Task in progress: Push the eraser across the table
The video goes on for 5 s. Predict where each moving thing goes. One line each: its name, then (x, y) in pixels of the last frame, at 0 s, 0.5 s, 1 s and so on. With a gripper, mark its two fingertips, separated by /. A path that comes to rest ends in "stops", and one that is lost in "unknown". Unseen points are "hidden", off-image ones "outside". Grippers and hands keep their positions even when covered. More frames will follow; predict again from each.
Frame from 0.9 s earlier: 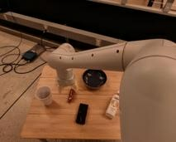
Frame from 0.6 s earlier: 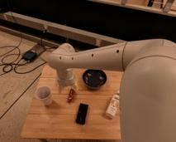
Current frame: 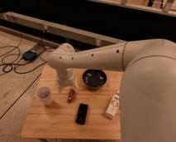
black rectangular eraser: (82, 114) (82, 114) (82, 114) (82, 114) (82, 114) (82, 114) (82, 114) (82, 114) (81, 117) (80, 120) (79, 123)
robot's right gripper: (61, 94)/(78, 92) (61, 94)/(78, 92) (62, 94)/(79, 92) (68, 96)/(85, 94) (72, 100)/(88, 99) (74, 103)/(89, 103) (75, 103)/(89, 102) (73, 103)/(88, 102) (70, 106)/(84, 105) (66, 113)/(82, 112) (62, 115)/(79, 114)

